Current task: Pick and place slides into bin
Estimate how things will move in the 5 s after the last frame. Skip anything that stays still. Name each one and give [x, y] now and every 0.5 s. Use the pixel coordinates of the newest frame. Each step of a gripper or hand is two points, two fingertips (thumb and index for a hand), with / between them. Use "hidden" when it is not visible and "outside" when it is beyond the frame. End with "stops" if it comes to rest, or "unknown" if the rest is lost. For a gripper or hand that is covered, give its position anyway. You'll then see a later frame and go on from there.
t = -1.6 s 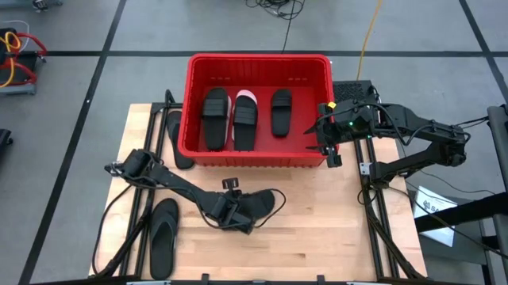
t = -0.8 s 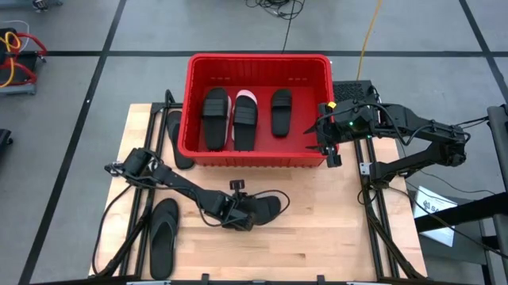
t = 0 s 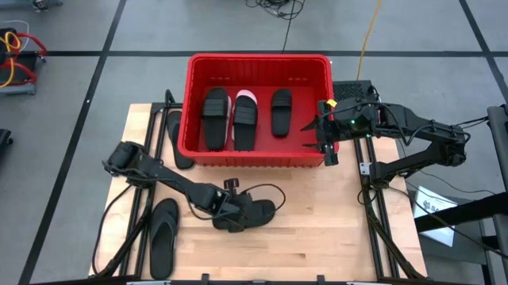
small black slide: [245, 215] [246, 180] [247, 149] [248, 131] [250, 126] [253, 123] [253, 122] stops
robot's left gripper: [246, 205]/[246, 205] [242, 180]/[242, 180] [240, 135]/[240, 135] [237, 122]/[237, 122] [237, 119]/[237, 119] [239, 118]/[239, 118] [239, 118]/[239, 118] [240, 118]/[240, 118] [243, 117]/[243, 117] stops
robot's right gripper: [301, 145]/[300, 132] [301, 149]/[299, 136] [293, 159]/[288, 147] [282, 146]/[281, 133] [277, 148]/[275, 134] [263, 140]/[263, 127] [266, 136]/[266, 123] [263, 138]/[263, 124] [263, 131]/[265, 118] [263, 133]/[263, 128] [263, 131]/[263, 131]

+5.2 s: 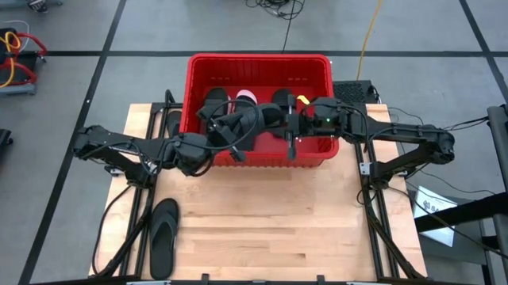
small black slide: [256, 120] [261, 107] [284, 83] [307, 78] [310, 108] [308, 112] [305, 109] [302, 108] [302, 108] [304, 108] [305, 114]
human hand: outside outside outside outside outside outside [346, 283]/[350, 278] [342, 283]/[345, 272] [342, 283]/[347, 269] stops
robot's left gripper: [243, 116]/[245, 117] [238, 105]/[244, 112] [234, 95]/[240, 101] [228, 84]/[235, 89] stops
robot's right gripper: [264, 127]/[264, 127] [268, 113]/[268, 113] [289, 88]/[289, 88] [312, 84]/[312, 84] [318, 111]/[318, 111] [317, 115]/[317, 115] [308, 105]/[308, 105] [305, 102]/[305, 102] [305, 103]/[305, 100] [306, 101]/[307, 93] [306, 99]/[307, 92]

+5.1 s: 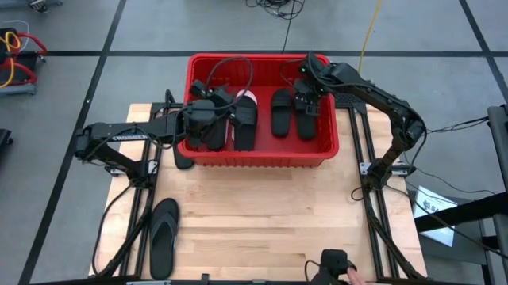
black flip-flop: [164, 238] [164, 238] [164, 238] [164, 238] [164, 238] [164, 238] [164, 238] [164, 238] [174, 239] [200, 214] [230, 146]
robot's left gripper: [229, 83]/[235, 89] [220, 118]/[225, 124] [199, 185]/[203, 190] [176, 220]/[181, 225] [164, 232]/[170, 237] [157, 226]/[164, 230] [154, 222]/[161, 226] [155, 221]/[161, 224] [166, 222]/[166, 222] [201, 214]/[201, 214] [227, 140]/[227, 140]
robot's right gripper: [305, 99]/[306, 91] [297, 97]/[298, 88] [297, 108]/[297, 99] [296, 115]/[295, 107] [295, 116]/[295, 108] [295, 115]/[294, 106] [294, 115]/[294, 106] [294, 115]/[294, 106] [295, 114]/[295, 106] [303, 112]/[303, 103] [309, 110]/[309, 101]

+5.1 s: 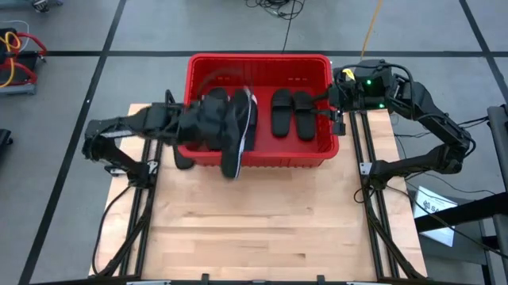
black flip-flop: [237, 133] [263, 106] [275, 102] [276, 112] [277, 116] stops
robot's left gripper: [231, 122]/[231, 122] [251, 78]/[251, 78] [274, 93]/[274, 93] [274, 102]/[274, 102] [273, 105]/[274, 105] [272, 104]/[276, 105] [276, 105]/[283, 108] [275, 98]/[281, 102] [245, 92]/[252, 97] [188, 95]/[197, 97] [165, 95]/[174, 94]

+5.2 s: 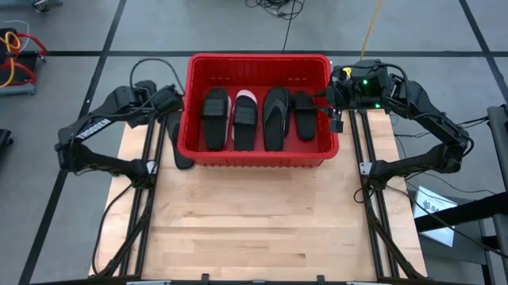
robot's left gripper: [158, 105]/[166, 103] [157, 125]/[165, 124] [157, 141]/[164, 139] [154, 133]/[160, 128] [152, 133]/[158, 129] [159, 132]/[165, 129] [168, 130]/[175, 129] [171, 130]/[178, 128] [175, 130]/[182, 129] [170, 131]/[177, 130] [170, 130]/[170, 130]
robot's right gripper: [310, 106]/[310, 97] [310, 106]/[310, 97] [309, 105]/[310, 95] [308, 103]/[309, 94] [303, 108]/[303, 99] [303, 105]/[304, 96] [303, 103]/[304, 94] [302, 102]/[303, 92] [301, 99]/[302, 89] stops

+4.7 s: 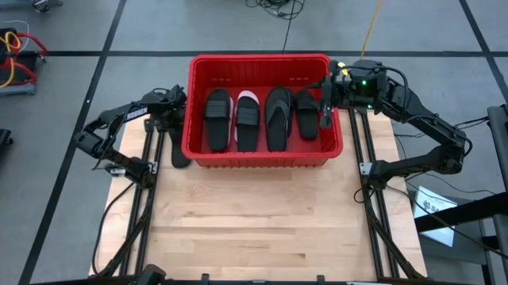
black flip-flop: [180, 138] [180, 135] [174, 123] [163, 110] [179, 92] [228, 87] [250, 89] [252, 89] [266, 90] stops
robot's left gripper: [169, 131]/[175, 130] [170, 130]/[170, 130] [162, 118]/[162, 118] [148, 105]/[148, 105] [164, 85]/[164, 85] [211, 77]/[211, 77] [236, 78]/[236, 78] [240, 78]/[240, 78] [250, 79]/[250, 79] stops
robot's right gripper: [300, 97]/[302, 87] [300, 97]/[302, 87] [300, 97]/[302, 87] [300, 97]/[302, 87] [300, 95]/[302, 86] [298, 87]/[301, 77] [281, 107]/[282, 97] [281, 114]/[282, 104] [283, 96]/[286, 88] [282, 101]/[284, 92] [281, 102]/[283, 94]

